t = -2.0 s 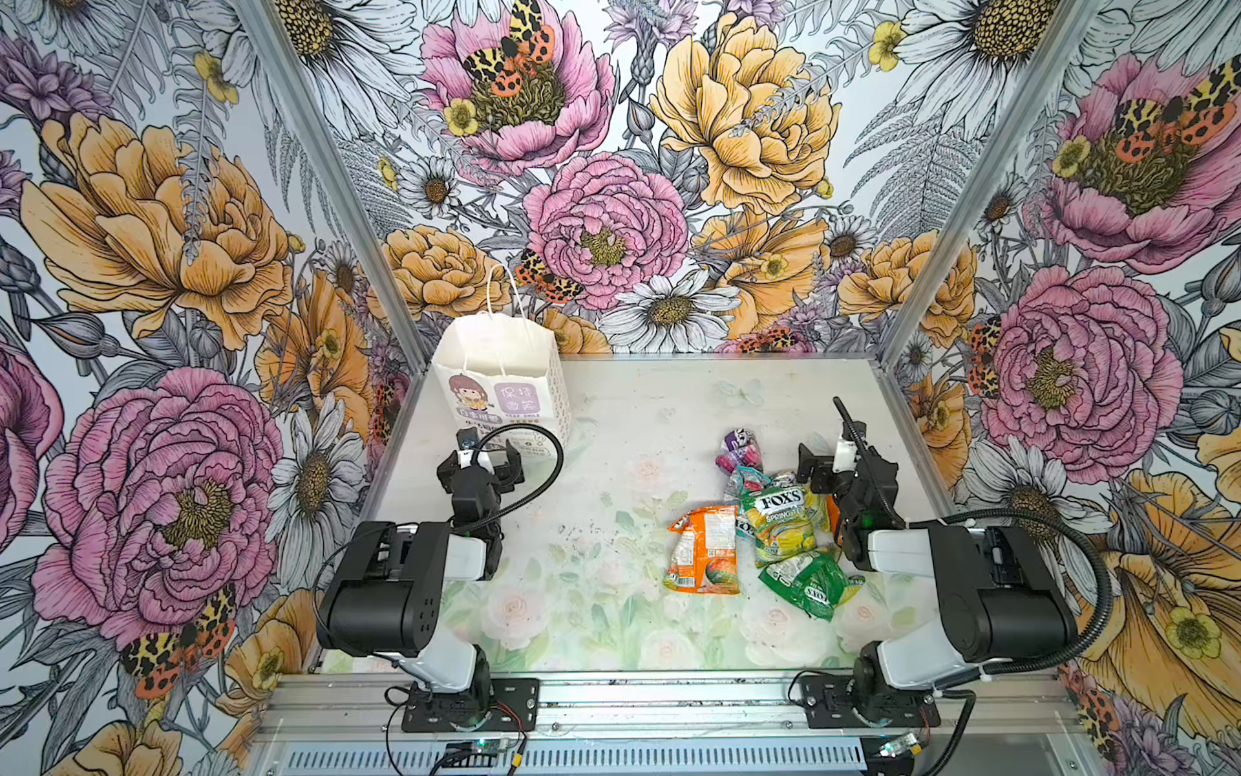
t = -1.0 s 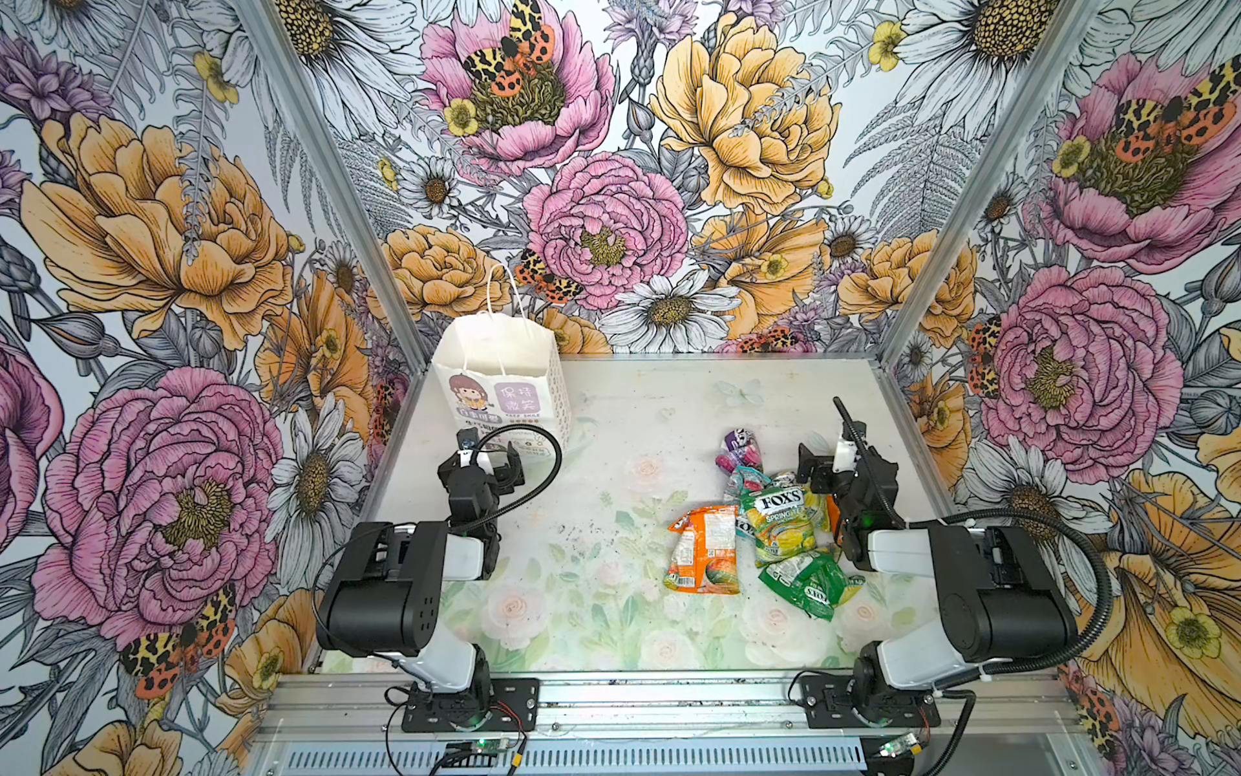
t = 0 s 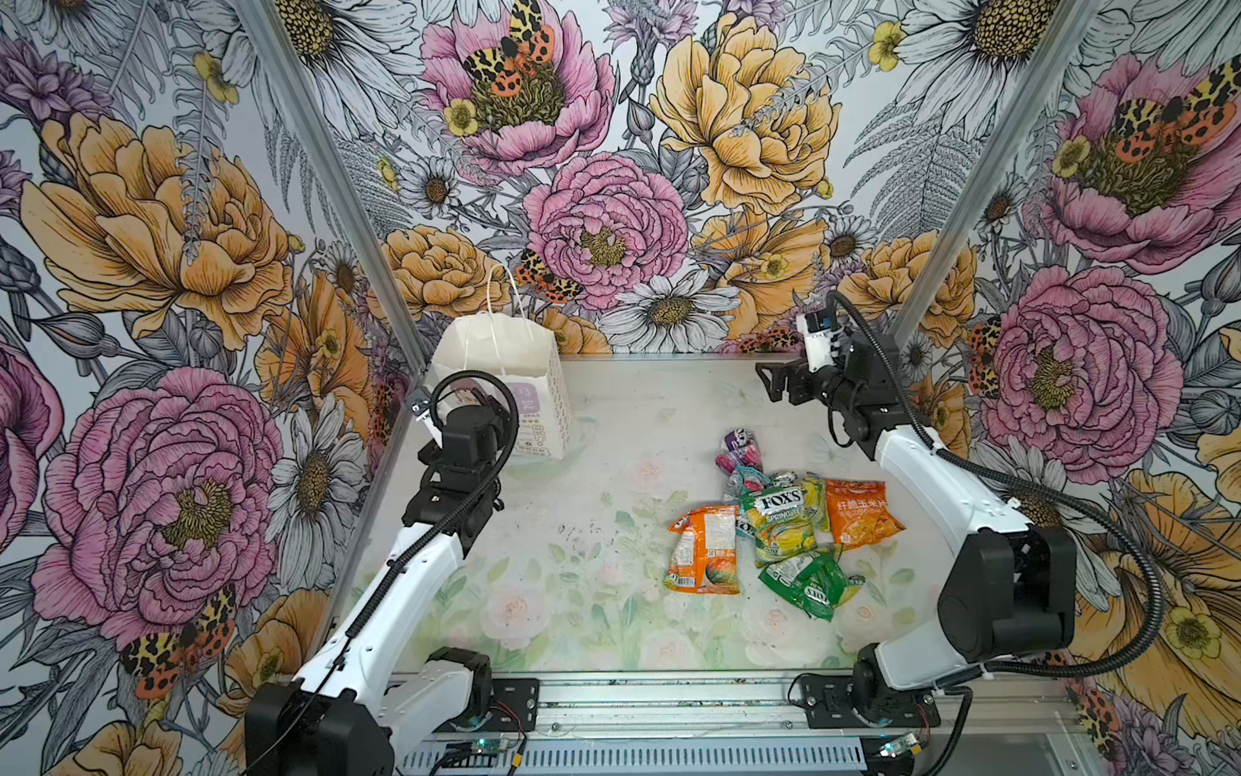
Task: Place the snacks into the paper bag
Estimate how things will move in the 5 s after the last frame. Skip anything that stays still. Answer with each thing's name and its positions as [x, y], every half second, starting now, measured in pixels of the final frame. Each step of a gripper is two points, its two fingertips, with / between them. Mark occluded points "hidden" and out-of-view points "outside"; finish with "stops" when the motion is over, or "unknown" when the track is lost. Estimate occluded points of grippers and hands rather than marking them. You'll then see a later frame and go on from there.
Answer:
white paper bag: [504, 382] [504, 382] [504, 382] [504, 382] [504, 382] [504, 382] [504, 382] [504, 382] [501, 384] [512, 376] [566, 365]
robot's left gripper: [446, 433]/[488, 399] [479, 422]/[506, 376] [507, 396]/[531, 348] [511, 380]/[536, 333] [505, 385]/[528, 337] [496, 403]/[515, 355] [496, 399]/[512, 359] [498, 392]/[507, 367] [503, 387]/[505, 383] [511, 381]/[511, 381] [537, 366]/[537, 366]
robot's right gripper: [756, 366]/[798, 353] [732, 379]/[770, 365] [731, 381]/[769, 367] [731, 383]/[769, 368] [729, 388]/[765, 373] [728, 390]/[763, 376] [728, 390]/[761, 376] [728, 394]/[760, 381] stops

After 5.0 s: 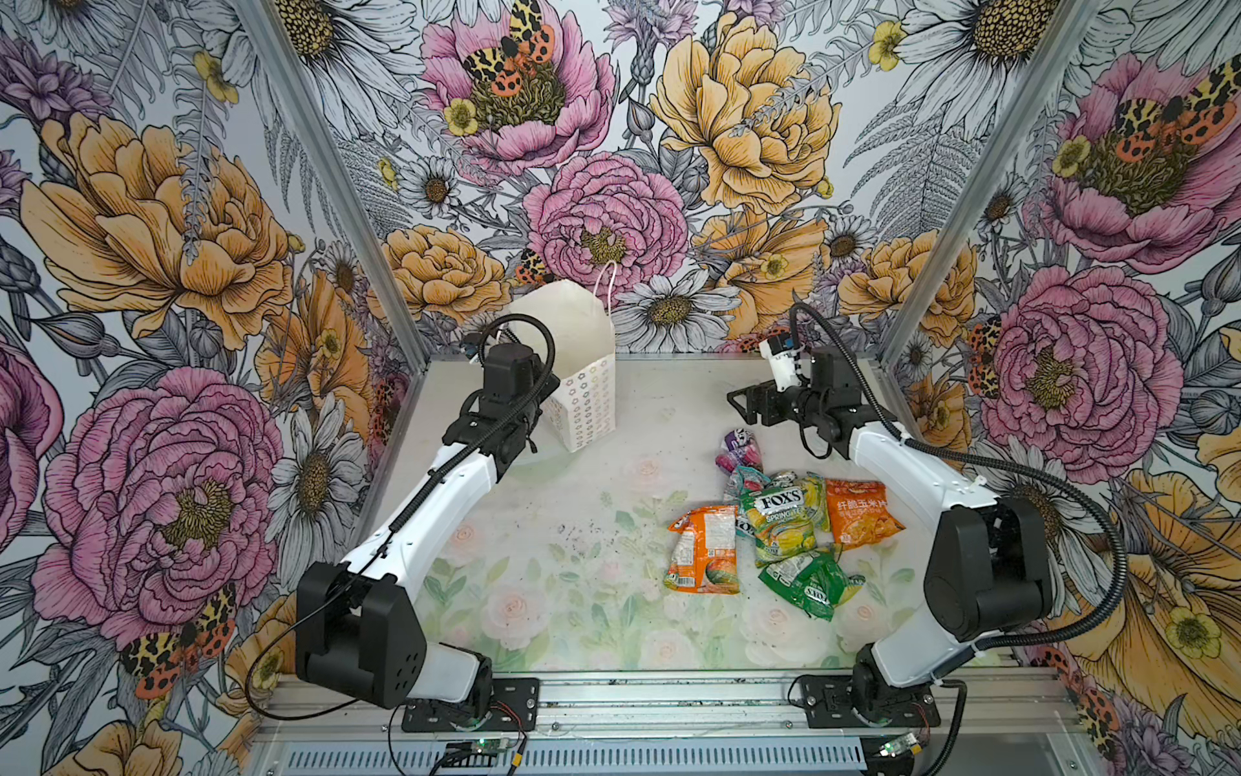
white paper bag: [564, 365] [597, 365] [613, 392] [626, 413] [626, 416] [624, 419] [624, 419] [624, 421] [628, 422] stops
orange and white snack packet: [704, 549] [704, 549] [704, 549] [704, 549] [704, 549] [702, 551] [698, 547] [700, 541] [685, 452] [654, 346] [633, 329]
robot's left gripper: [536, 368]/[536, 368] [560, 362]/[560, 362] [572, 384]/[572, 384] [584, 401]/[584, 401] [584, 405]/[584, 405] [585, 407]/[585, 407] [585, 407]/[585, 407] [585, 408]/[585, 408] [585, 408]/[585, 408] [596, 412]/[596, 412] [599, 411]/[599, 411]
robot's right gripper: [727, 397]/[758, 388] [725, 416]/[762, 420] [701, 476]/[746, 478] [693, 512]/[739, 511] [689, 532]/[736, 527] [683, 553]/[729, 546] [683, 551]/[711, 545] [694, 542]/[701, 539] [696, 445]/[703, 441] [651, 335]/[659, 330] [626, 320]/[634, 318]

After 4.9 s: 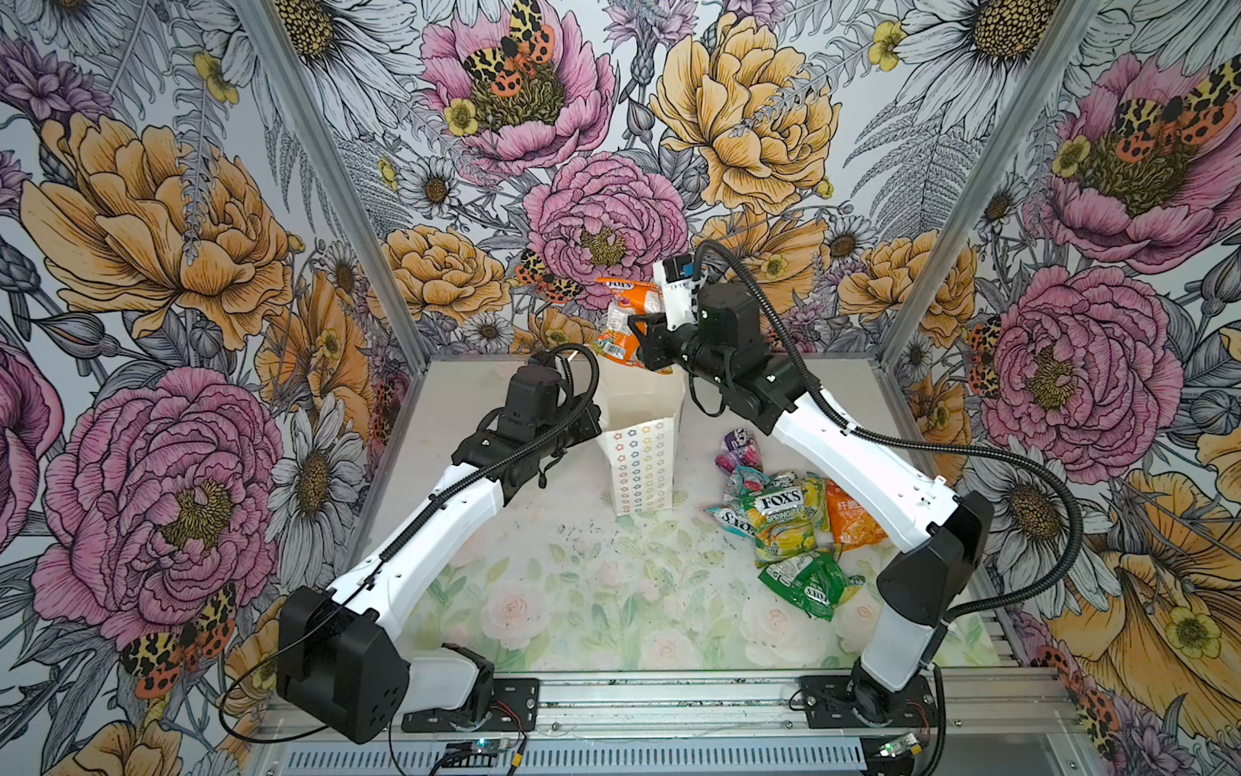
orange and white snack packet: [632, 324] [634, 347] [638, 359] [635, 361] [632, 363] [631, 371] [634, 404] [638, 435] stops
robot's right gripper: [629, 319]/[637, 317] [633, 341]/[642, 340] [640, 353]/[648, 351] [638, 357]/[648, 354] [629, 351]/[639, 348] [629, 365]/[638, 362] [629, 369]/[647, 362] [639, 373]/[668, 359] [718, 456]/[770, 443] [756, 509]/[808, 511] [764, 512]/[815, 513]

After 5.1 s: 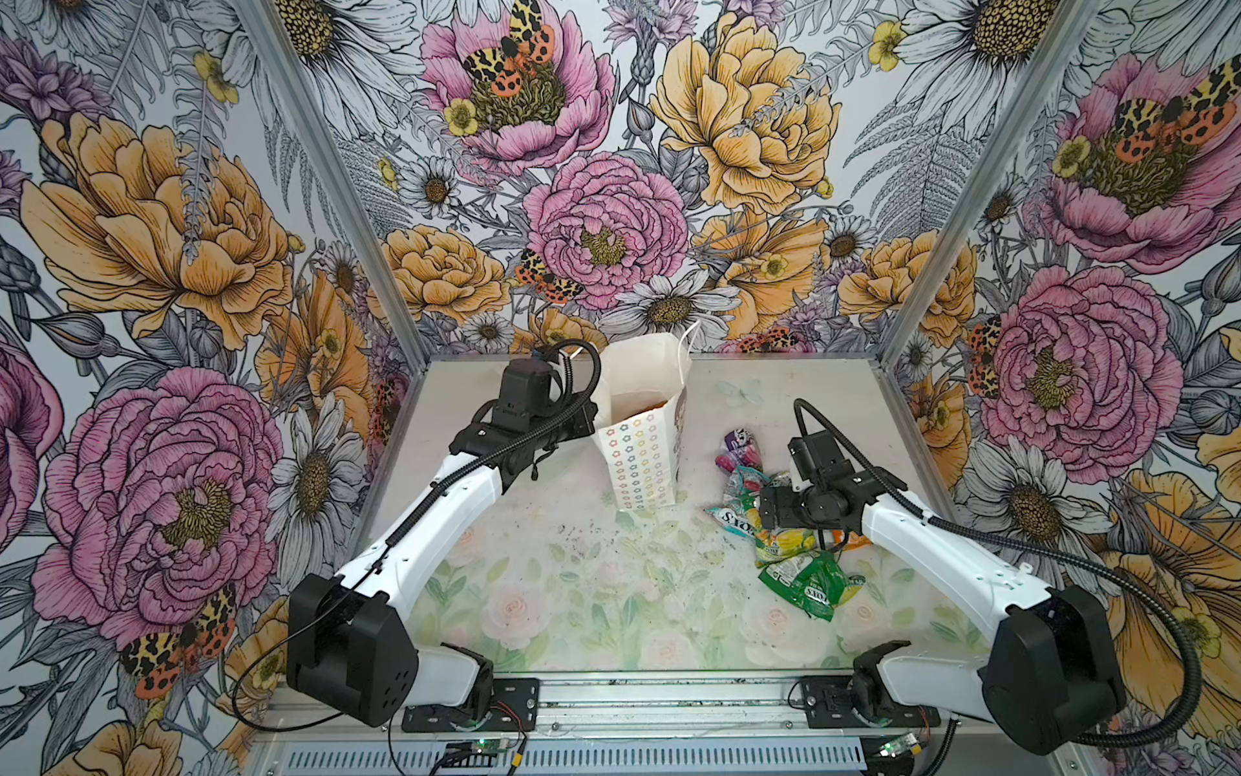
green and yellow Fox's candy packet: [779, 518] [777, 518] [777, 516] [776, 491] [767, 437] [762, 377] [725, 335] [677, 322] [666, 313] [653, 316] [648, 326]
robot's right gripper: [761, 513]/[811, 513] [748, 518]/[794, 514] [759, 516]/[778, 515] [764, 506]/[774, 506] [760, 439]/[769, 439] [762, 370]/[771, 370] [729, 317]/[738, 317] [679, 307]/[688, 308] [665, 306]/[673, 307] stops

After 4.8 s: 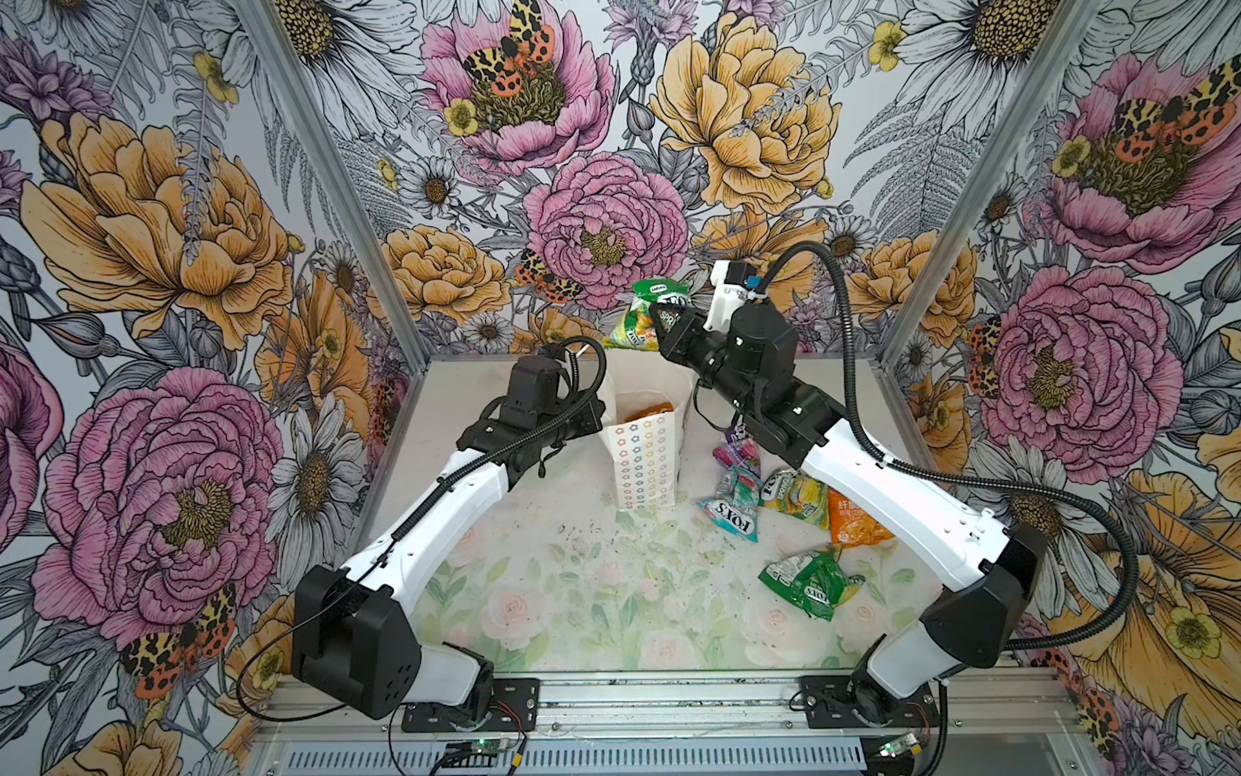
green and yellow Fox's candy packet: [646, 318] [652, 338] [648, 363] [649, 377] [650, 384] [652, 387] hidden hidden hidden hidden hidden
robot's right gripper: [654, 305]/[662, 309] [661, 323]/[668, 327] [651, 352]/[660, 356] [653, 361]/[661, 365] [657, 364]/[666, 367] [653, 376]/[662, 379] [642, 370]/[664, 376] [633, 379]/[664, 374] [706, 433]/[758, 420] [738, 475]/[789, 482] [728, 490]/[777, 500]

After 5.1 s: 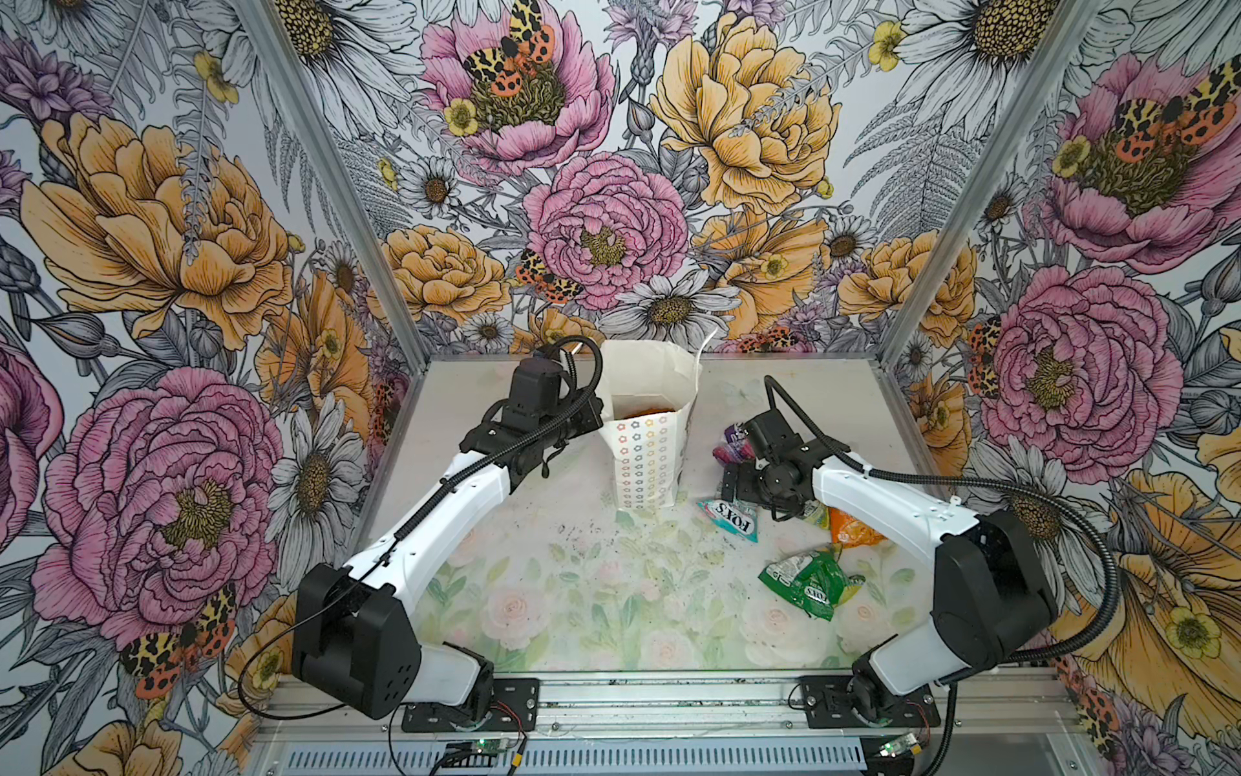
teal Fox's candy packet: [735, 501] [735, 501] [736, 501] [738, 497] [742, 482] [753, 429] [758, 376] [708, 343] [670, 325] [655, 341] [650, 349]
robot's right gripper: [726, 492]/[774, 502] [716, 498]/[761, 510] [714, 501]/[754, 512] [725, 503]/[742, 507] [730, 489]/[740, 490] [742, 434]/[751, 433] [751, 386]/[759, 384] [689, 344]/[696, 341] [660, 327]/[667, 325] [645, 346]/[653, 345] [641, 351]/[648, 350]

